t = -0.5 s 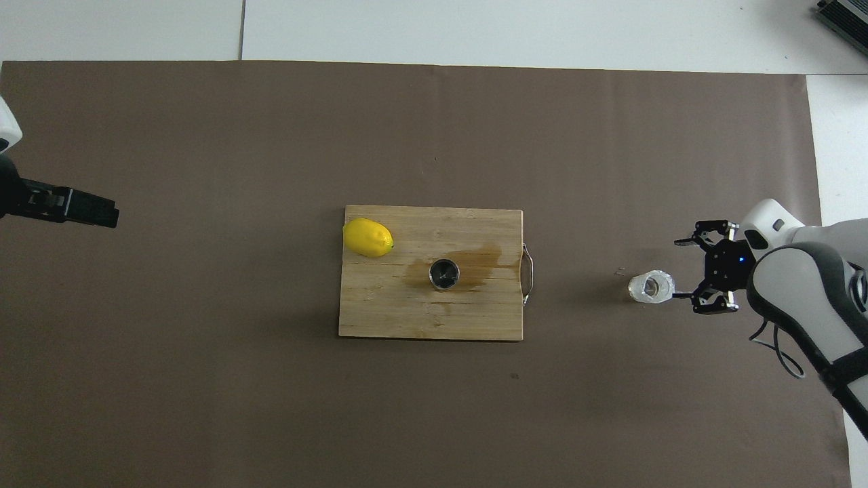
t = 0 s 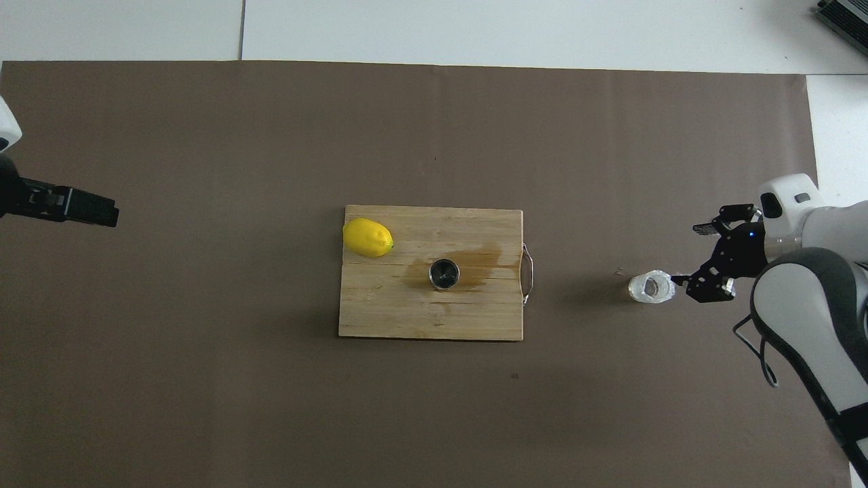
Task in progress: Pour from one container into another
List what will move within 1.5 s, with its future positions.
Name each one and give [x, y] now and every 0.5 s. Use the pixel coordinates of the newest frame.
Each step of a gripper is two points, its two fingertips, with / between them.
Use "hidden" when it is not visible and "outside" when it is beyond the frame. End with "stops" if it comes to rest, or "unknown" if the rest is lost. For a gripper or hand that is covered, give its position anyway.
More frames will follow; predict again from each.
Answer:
robot's right gripper: [699, 232]/[676, 277] [732, 220]/[679, 245] [785, 225]/[713, 226] [786, 234]/[710, 228]

